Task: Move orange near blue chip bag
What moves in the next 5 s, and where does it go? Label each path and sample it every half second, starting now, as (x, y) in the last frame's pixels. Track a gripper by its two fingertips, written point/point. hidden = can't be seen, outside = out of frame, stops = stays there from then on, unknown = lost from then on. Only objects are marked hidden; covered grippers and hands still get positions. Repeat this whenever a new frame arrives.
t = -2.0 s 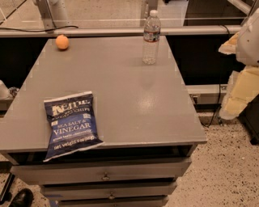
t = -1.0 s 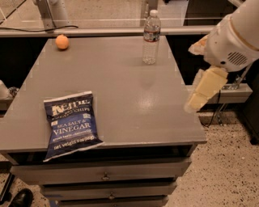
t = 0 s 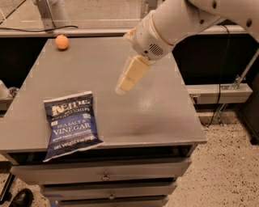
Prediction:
robot gripper: (119, 92)/(124, 37) (116, 88)/(123, 35) (108, 78)/(121, 28) (95, 63)/(111, 21) (83, 49)/(101, 15) (70, 44)/(89, 13) (58, 45)/(77, 16) (54, 48)/(73, 20) (52, 50)/(71, 23) (51, 52)/(68, 27) (49, 51)/(66, 30)

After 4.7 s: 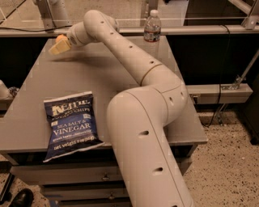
orange: (62, 42) (62, 42) (63, 41) (64, 40) (68, 37) (73, 39) (79, 45) (88, 55) (100, 65) (103, 77) (106, 88)
robot gripper: (50, 53)/(68, 28) (49, 51)/(65, 31) (51, 48)/(64, 33) (56, 44)/(63, 34) (61, 41)/(66, 32) (65, 43)/(71, 33) (72, 52)/(76, 39) (81, 63)/(85, 49) (92, 74)/(96, 57) (96, 86)/(98, 69) (100, 98)/(100, 81)

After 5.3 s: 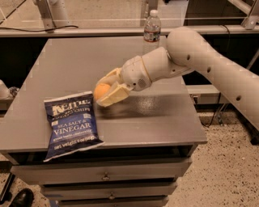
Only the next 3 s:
orange: (103, 93) (100, 96) (98, 96) (98, 97) (101, 103) (101, 106) (101, 108)
robot gripper: (98, 103)/(97, 85) (96, 107)/(94, 88) (94, 106)/(91, 88) (96, 109)/(92, 83) (104, 120)/(95, 72) (117, 119)/(113, 69) (130, 118)/(132, 66)

